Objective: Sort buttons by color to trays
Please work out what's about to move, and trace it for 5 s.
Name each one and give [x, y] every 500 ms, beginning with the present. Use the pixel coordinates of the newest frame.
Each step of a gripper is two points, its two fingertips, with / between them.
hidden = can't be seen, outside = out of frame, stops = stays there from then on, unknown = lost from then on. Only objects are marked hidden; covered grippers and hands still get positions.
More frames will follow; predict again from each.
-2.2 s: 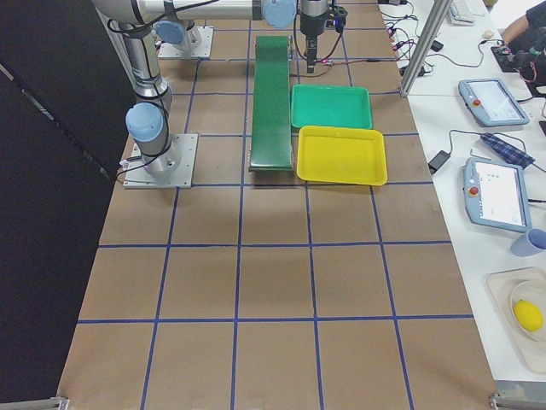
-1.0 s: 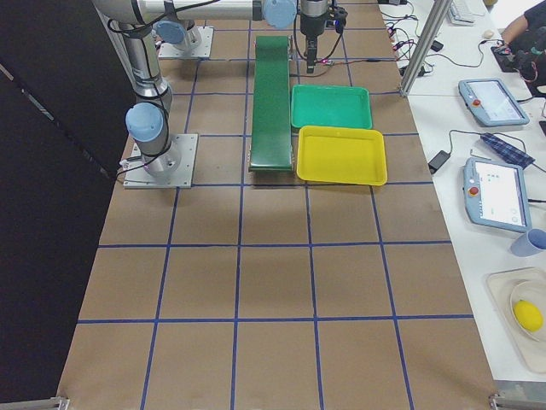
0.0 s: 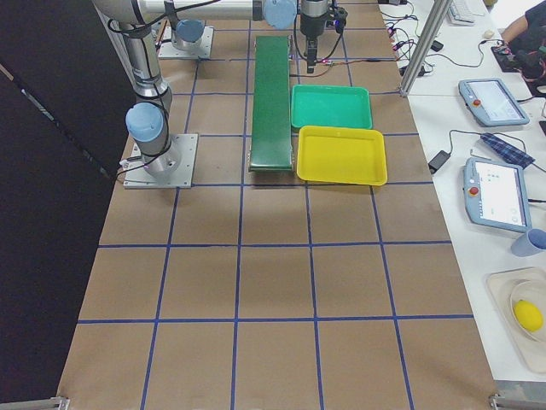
robot's left gripper: outside outside outside/[293, 4] [294, 3]/[294, 10] [294, 5]/[294, 12] [293, 8]/[293, 14] [294, 9]/[294, 11] [295, 3]/[296, 6] [285, 26]/[286, 29] [275, 37]/[276, 40] [270, 38]/[271, 43]

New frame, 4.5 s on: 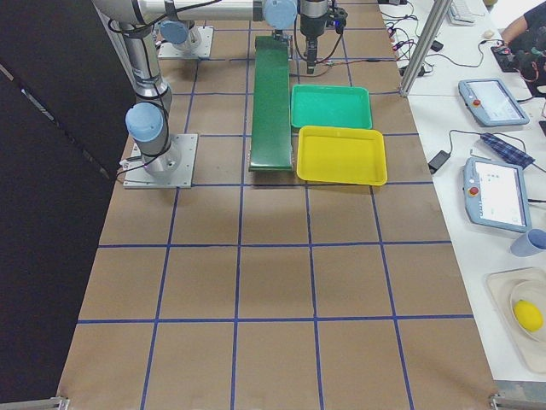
green push button: [278, 37] [277, 41] [276, 45] [276, 48] [276, 50] [276, 53] [276, 55] [276, 57] [276, 60] [276, 62] [276, 64]
robot's left gripper: [275, 37]/[275, 41] [271, 37]/[271, 43] [278, 16]/[280, 25] [275, 5]/[275, 12] [270, 7]/[270, 12] [269, 11]/[269, 16] [268, 12]/[268, 18] [269, 9]/[269, 15] [269, 11]/[269, 17] [269, 14]/[270, 20] [269, 16]/[269, 21]

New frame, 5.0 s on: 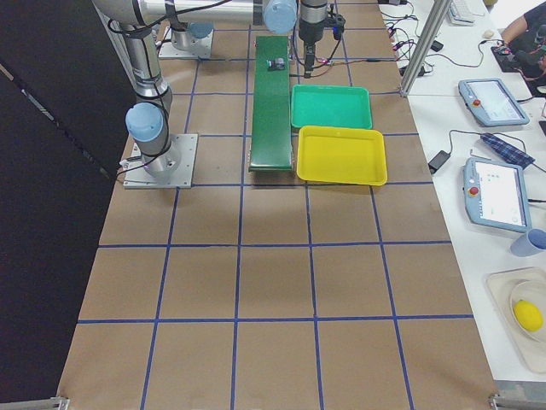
green push button: [276, 64] [276, 67] [276, 69] [276, 72] [276, 74] [276, 77] [276, 80] [276, 82] [276, 85] [276, 88] [276, 91]
orange cylinder: hidden hidden hidden hidden [274, 44] [273, 47] [271, 50] [270, 52] [270, 55] [270, 57] [270, 60]
robot's left gripper: [269, 16]/[269, 22] [269, 12]/[270, 18] [273, 20]/[275, 28] [270, 35]/[274, 43] [273, 31]/[277, 39] [271, 10]/[274, 15] outside/[262, 2] outside outside outside/[255, 0] [264, 0]/[254, 4]

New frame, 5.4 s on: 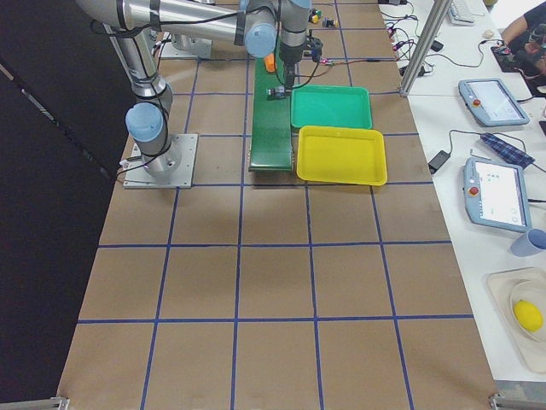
green push button: [276, 93] [276, 96] [276, 99] [276, 102] [276, 106] [276, 109] [276, 112] [276, 115] [278, 115] [288, 110] [318, 102]
orange cylinder: [270, 61] [270, 64] [270, 67] [270, 69] [270, 72] [270, 75] hidden hidden hidden [270, 87] [270, 89]
orange cylinder with white print: hidden hidden hidden [269, 3] [271, 2] [274, 1] [275, 12] [275, 26] [275, 36] hidden hidden
robot's left gripper: [263, 1]/[254, 5] outside/[255, 3] [263, 1]/[259, 7] [265, 3]/[263, 8] [267, 1]/[266, 5] outside/[271, 3] [274, 9]/[277, 14] [273, 27]/[279, 32] [270, 38]/[277, 43] [269, 39]/[278, 45] [272, 28]/[284, 35]
robot's right gripper: [286, 79]/[287, 95] [276, 89]/[276, 105] [279, 86]/[280, 102] [281, 90]/[282, 106] [281, 90]/[283, 106] [277, 93]/[278, 109] [275, 96]/[277, 112] [271, 104]/[273, 120] [274, 111]/[276, 125] [286, 110]/[287, 117] [322, 97]/[323, 104]

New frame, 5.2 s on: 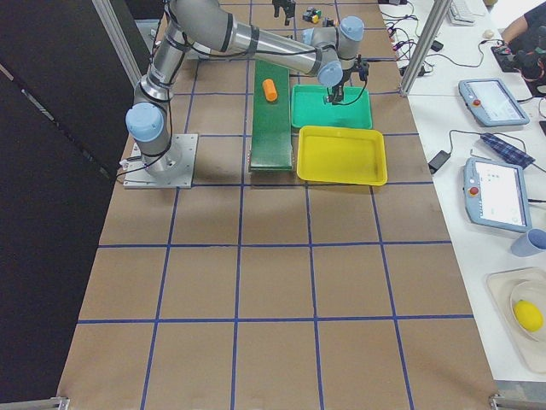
green push button: [333, 98] [333, 108] stops
orange cylinder: [270, 90] [270, 93] [270, 96] [270, 98] [270, 101] [270, 104] [269, 107] [269, 110] [269, 112] [269, 115] [269, 118]
orange cylinder with white print: hidden [273, 53] [273, 54] [273, 56] [273, 58] [273, 60] [273, 62] [273, 65] [273, 67] [273, 70] [273, 72]
yellow push button: [311, 18] [311, 18] hidden hidden hidden hidden hidden hidden hidden [270, 40] [271, 43]
robot's left gripper: [275, 20]/[285, 27] [280, 4]/[284, 12] outside/[296, 5] [314, 4]/[311, 11] [322, 16]/[319, 24] [325, 19]/[322, 26] [319, 21]/[318, 24] [291, 24]/[291, 27] [265, 33]/[265, 35] [265, 40]/[265, 43] [273, 31]/[273, 39]
robot's right gripper: [333, 96]/[333, 104] [334, 97]/[335, 109] [330, 76]/[332, 92] [308, 53]/[310, 69] [304, 54]/[306, 71] [306, 54]/[309, 71] [308, 56]/[312, 73] [314, 60]/[317, 78] stops

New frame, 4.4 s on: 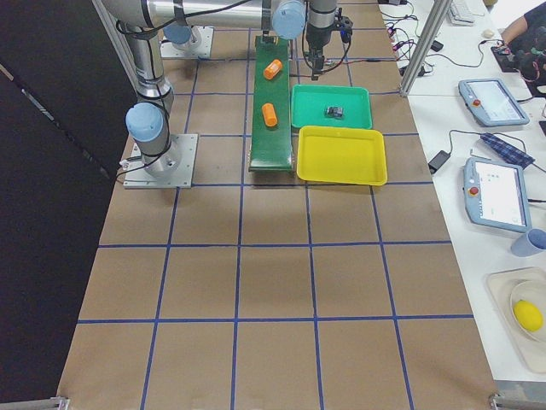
orange cylinder: [269, 114] [269, 118] [269, 121] [269, 124] [269, 127] [269, 130] [269, 134] [269, 137] [269, 141] [269, 144] [269, 147]
orange cylinder with white print: [273, 69] [273, 72] [273, 74] [273, 77] [272, 79] [272, 82] [272, 85] [272, 87] [272, 90] [272, 93] [272, 96]
yellow push button: [270, 39] [271, 43] [272, 46] [273, 49] [273, 52] [273, 54] [273, 57] [273, 59] [273, 61] [273, 64] hidden
robot's left gripper: [263, 39]/[263, 42] [272, 35]/[272, 42] [285, 11]/[284, 20] [302, 2]/[299, 11] [302, 5]/[297, 13] [303, 10]/[297, 17] [303, 14]/[298, 21] [303, 17]/[299, 23] [302, 17]/[300, 20] [295, 15]/[294, 18] [277, 23]/[277, 26]
robot's right gripper: [311, 62]/[315, 79] [312, 63]/[315, 81] [312, 62]/[315, 80] [312, 62]/[315, 80] [312, 67]/[315, 84] [309, 63]/[312, 80] [306, 64]/[310, 81] [309, 83]/[312, 99] [311, 92]/[312, 107] [310, 90]/[312, 106] [294, 85]/[296, 101]

